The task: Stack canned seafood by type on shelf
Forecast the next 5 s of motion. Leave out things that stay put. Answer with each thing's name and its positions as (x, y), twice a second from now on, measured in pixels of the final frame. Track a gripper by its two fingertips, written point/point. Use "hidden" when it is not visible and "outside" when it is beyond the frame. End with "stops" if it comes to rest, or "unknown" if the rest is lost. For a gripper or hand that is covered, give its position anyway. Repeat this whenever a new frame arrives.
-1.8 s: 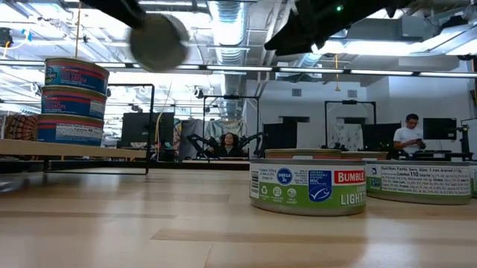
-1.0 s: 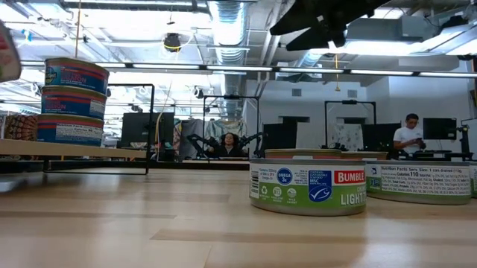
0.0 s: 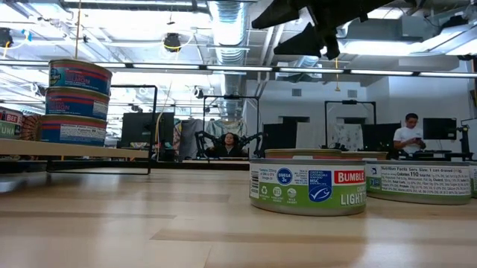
blue salmon can: hidden hidden hidden hidden hidden hidden (323, 152) (342, 154) stops
robot's left gripper: outside outside outside (213, 8)/(200, 1) (247, 25)/(244, 17) (250, 25)/(250, 17) (251, 54)/(250, 47) (259, 63)/(259, 58) (287, 85)/(286, 81) (316, 105)/(317, 104) (333, 109)/(331, 113)
robot's right gripper: (255, 27)/(276, 51) (260, 56)/(278, 77) (274, 109)/(286, 115) (304, 136)/(312, 146) (316, 141)/(320, 150) (321, 160)/(322, 165) (336, 169)/(336, 169) (327, 143)/(329, 144) (330, 101)/(331, 103) (335, 68)/(337, 75) (352, 90)/(358, 99)

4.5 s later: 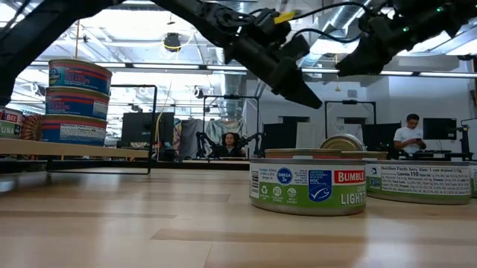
blue salmon can: (343, 154) (343, 154) (343, 154) (343, 154) (338, 152) (304, 103) (237, 56) (166, 32) (104, 36) (96, 25) (88, 25)
robot's left gripper: (316, 105)/(317, 104) (333, 109)/(331, 113) (341, 123)/(339, 129) (335, 140)/(331, 145) (333, 146)/(332, 151) (302, 93)/(299, 94) (235, 50)/(228, 52) (169, 17)/(161, 21) (105, 27)/(95, 31) (100, 4)/(86, 9) (99, 30)/(82, 42)
robot's right gripper: (335, 68)/(337, 75) (352, 90)/(358, 99) (355, 96)/(364, 104) (354, 95)/(363, 103) (355, 96)/(364, 104) (350, 87)/(356, 97) (342, 74)/(346, 85) (337, 62)/(340, 74) (337, 58)/(340, 71) (335, 49)/(338, 65) (325, 25)/(324, 47)

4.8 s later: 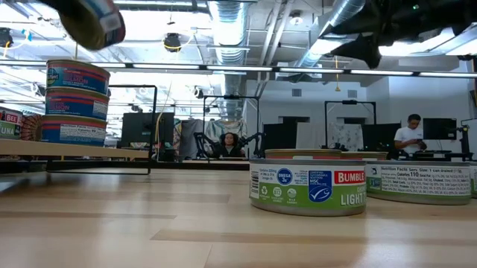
blue salmon can: (92, 19) (82, 33) (75, 45) (83, 44) (88, 47) (87, 48) (86, 50) (87, 57) (91, 57) stops
blue salmon can: (78, 78) (78, 78) (78, 78) (78, 78) (78, 78) (82, 80) (85, 81) stops
robot's left gripper: (100, 9)/(83, 18) (100, 36)/(82, 51) (83, 42)/(59, 52) (94, 33)/(74, 45) (95, 41)/(71, 51) (93, 45)/(61, 56) (91, 56)/(59, 63) (94, 45)/(62, 50) (117, 35)/(90, 44) (164, 12)/(136, 8) (216, 11)/outside
robot's right gripper: (331, 32)/(330, 52) (316, 23)/(316, 46) (307, 26)/(309, 48) (307, 22)/(308, 45) (306, 22)/(308, 44) (306, 19)/(308, 43) (307, 19)/(308, 42) (306, 19)/(308, 42) (307, 21)/(308, 44) (293, 50)/(298, 71) (322, 96)/(323, 116)

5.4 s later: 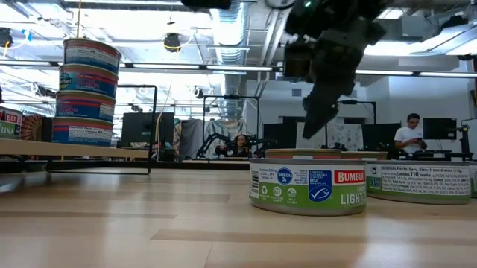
blue salmon can: (303, 167) (303, 167) (306, 146) (301, 154) (301, 156) (302, 156) (303, 156) (298, 150) (284, 138) (271, 125) (264, 112)
robot's left gripper: (229, 4)/outside outside outside (198, 8)/outside (198, 18)/(188, 9) (197, 21)/(188, 12) (190, 19)/(178, 9) (204, 49)/(193, 48) (241, 61)/(232, 55) (263, 92)/(262, 92) (257, 94)/(256, 97)
robot's right gripper: (308, 121)/(305, 137) (303, 159)/(301, 168) (301, 162)/(301, 162) (298, 138)/(298, 139) (316, 117)/(315, 126) (308, 117)/(310, 122) (306, 134)/(312, 135) (315, 147)/(319, 147) (302, 145)/(305, 144) (284, 120)/(287, 120) (280, 110)/(283, 110)

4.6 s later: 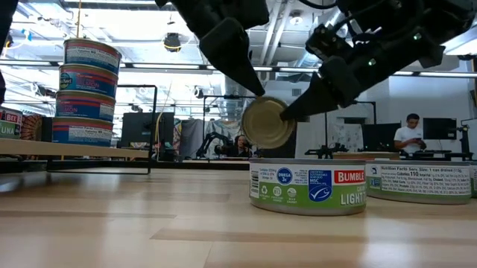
blue salmon can: (268, 122) (263, 110) (258, 98) (226, 66) (155, 15) (120, 18) (108, 26) (103, 27) (101, 27) (104, 31) (100, 33)
robot's left gripper: (262, 92)/(261, 93) (257, 95)/(256, 97) (252, 98)/(249, 99) (228, 74)/(225, 73) (153, 10)/(140, 5) (118, 13)/(106, 16) (113, 30)/(102, 37) (106, 35)/(87, 42) (106, 34)/(83, 41) (106, 30)/(82, 38) (101, 31)/(73, 37)
robot's right gripper: (282, 115)/(285, 116) (279, 106)/(282, 106) (273, 91)/(276, 93) (273, 74)/(277, 82) (279, 64)/(283, 76) (276, 64)/(283, 77) stops

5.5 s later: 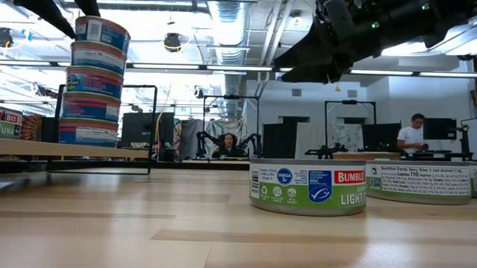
green tuna can: (308, 187) (308, 187) (308, 187) (308, 187) (308, 187) (308, 187) (307, 185) (305, 183) (294, 179) (294, 175) (302, 174)
robot's left gripper: (103, 28)/(77, 36) (104, 13)/(79, 16) outside (225, 36)/(210, 27) (272, 2)/outside (271, 36)/(255, 26) (264, 40)/(247, 32) (249, 32)/(228, 28) (240, 45)/(217, 44) (234, 60)/(209, 65) (238, 65)/(216, 71)
robot's right gripper: (276, 63)/(283, 78) (277, 67)/(284, 82) (285, 87)/(292, 104) (330, 79)/(319, 107) (355, 132)/(354, 143) (339, 116)/(331, 131) (325, 119)/(301, 133) (324, 163)/(304, 167) (302, 170)/(296, 173) (310, 164)/(310, 177) (305, 137)/(305, 149)

